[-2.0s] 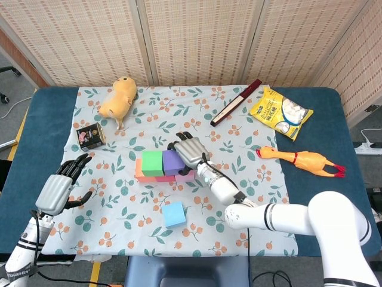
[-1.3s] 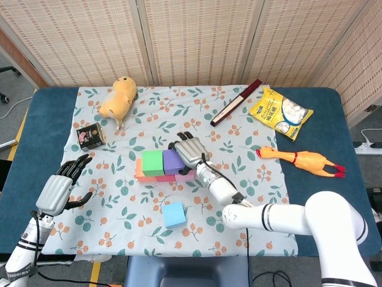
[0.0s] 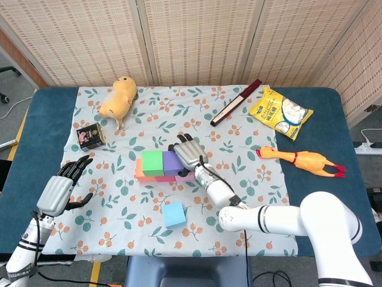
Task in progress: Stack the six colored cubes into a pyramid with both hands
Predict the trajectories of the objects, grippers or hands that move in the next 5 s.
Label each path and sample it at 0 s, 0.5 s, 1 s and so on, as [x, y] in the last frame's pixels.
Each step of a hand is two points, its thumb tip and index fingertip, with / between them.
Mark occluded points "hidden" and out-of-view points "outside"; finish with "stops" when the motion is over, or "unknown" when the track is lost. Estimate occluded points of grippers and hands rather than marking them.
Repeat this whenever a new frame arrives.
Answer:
left robot hand: [92, 194]/[93, 159] [93, 194]/[93, 159] [98, 188]/[102, 156] [104, 183]/[113, 154] [115, 185]/[127, 158] [122, 186]/[136, 159] [126, 185]/[139, 160] [126, 185]/[140, 160] [119, 187]/[131, 160] [110, 193]/[120, 167] [114, 196]/[125, 170]
right robot hand: [179, 174]/[169, 149] [179, 174]/[165, 141] [190, 170]/[178, 135] [202, 168]/[193, 132] [195, 180]/[184, 146] [191, 183]/[181, 151] [190, 183]/[180, 151] [192, 182]/[182, 150] [200, 181]/[191, 148] [209, 184]/[201, 153] [206, 187]/[197, 157]

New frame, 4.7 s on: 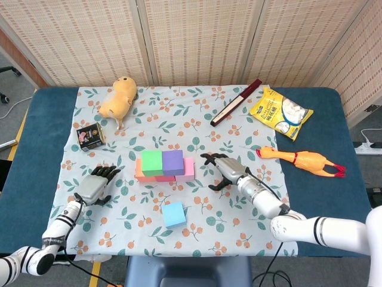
light blue cube: [174, 215] [174, 215] [174, 215] [174, 215] [174, 215] [174, 215] [174, 215] [174, 215] [173, 215] [173, 204] [171, 172]
left robot hand: [110, 196]/[120, 170] [117, 195]/[129, 170] [123, 195]/[135, 170] [122, 194]/[133, 169] [109, 190]/[118, 162] [93, 188]/[97, 158] [87, 191]/[90, 161] [85, 192]/[88, 162] [84, 193]/[87, 162] [86, 193]/[89, 162] [89, 193]/[92, 162]
right robot hand: [209, 186]/[201, 155] [203, 187]/[195, 157] [198, 188]/[190, 158] [199, 187]/[190, 157] [206, 190]/[195, 158] [210, 209]/[193, 174] [199, 228]/[175, 196] [190, 227]/[167, 196] [184, 226]/[163, 199] [183, 216]/[167, 190] [180, 185]/[166, 155]

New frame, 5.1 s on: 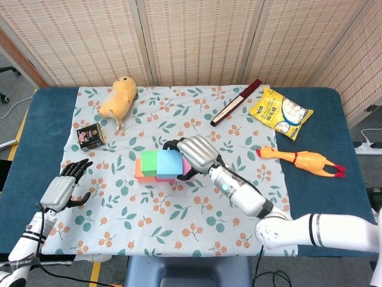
light blue cube: [169, 164] [160, 154] stops
right robot hand: [178, 178]/[164, 148] [168, 164]/[154, 138] [168, 167]/[153, 141] [167, 166]/[153, 140] [167, 167]/[153, 140] [167, 167]/[153, 140] [167, 166]/[153, 139] [167, 166]/[153, 139] [167, 165]/[151, 131] stops

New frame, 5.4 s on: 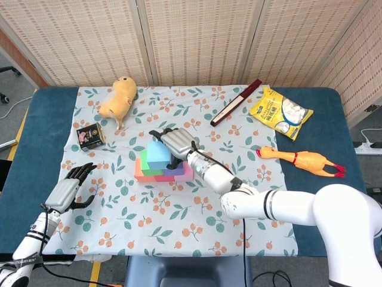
left robot hand: [94, 196]/[97, 166] [94, 195]/[97, 165] [101, 194]/[107, 165] [105, 196]/[112, 168] [109, 197]/[117, 171] [117, 197]/[126, 171] [122, 196]/[131, 170] [126, 196]/[134, 171] [127, 195]/[134, 171] [127, 195]/[134, 170] [117, 193]/[126, 166]
right robot hand: [167, 166]/[149, 132] [169, 167]/[150, 132] [203, 162]/[191, 130] [212, 163]/[207, 139] [207, 168]/[206, 152] [199, 173]/[198, 160] [194, 175]/[193, 161] [193, 175]/[192, 161] [193, 175]/[192, 161] [194, 174]/[194, 160] [201, 169]/[200, 154]

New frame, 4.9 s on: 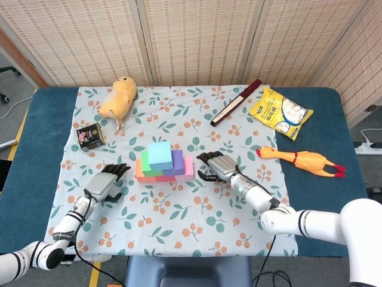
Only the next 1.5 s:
left robot hand: [121, 194]/[130, 167] [102, 188]/[108, 160] [66, 188]/[63, 157] [31, 207]/[18, 176]
right robot hand: [198, 172]/[197, 157] [214, 158]/[213, 143] [258, 155]/[257, 133] [316, 187]/[324, 154]

